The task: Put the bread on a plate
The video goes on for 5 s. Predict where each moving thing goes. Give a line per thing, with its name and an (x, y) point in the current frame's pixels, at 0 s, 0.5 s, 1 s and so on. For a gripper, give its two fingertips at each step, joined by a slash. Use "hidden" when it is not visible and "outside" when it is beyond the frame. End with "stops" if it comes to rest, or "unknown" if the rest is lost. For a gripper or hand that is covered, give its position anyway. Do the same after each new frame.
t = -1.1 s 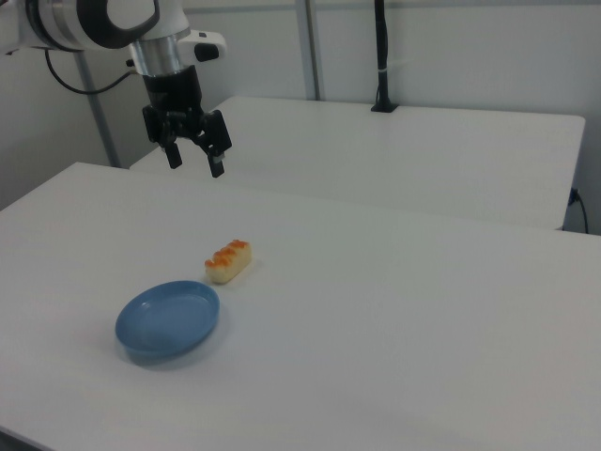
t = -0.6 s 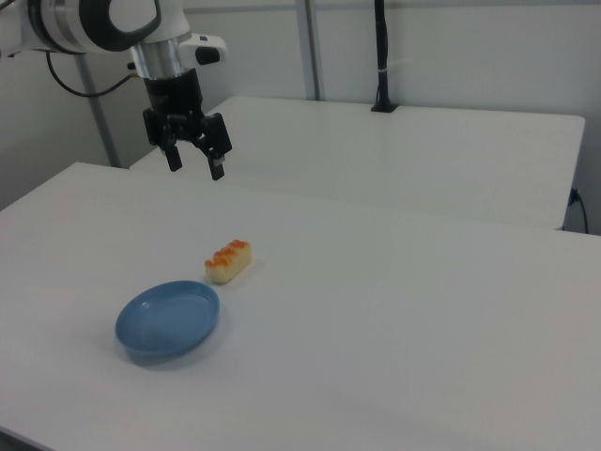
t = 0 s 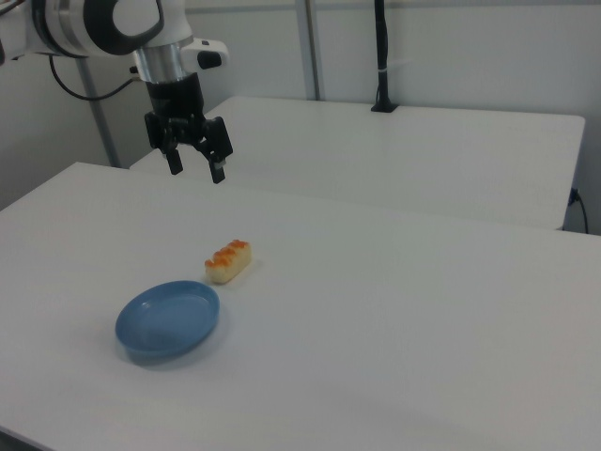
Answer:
toasted bread loaf: (228, 261) (228, 261) (228, 261) (228, 261) (228, 261) (228, 261) (229, 259) (229, 256) (204, 278) (179, 301) (168, 315)
gripper: (220, 181)/(181, 174) (230, 195)/(194, 188) (233, 217)/(198, 210) (243, 241)/(209, 234) (244, 254)/(211, 247) (245, 266)/(215, 257) (247, 273)/(223, 263) (241, 262)/(228, 257) (208, 272)/(194, 266) (182, 316)/(166, 310) (182, 325)/(162, 319)

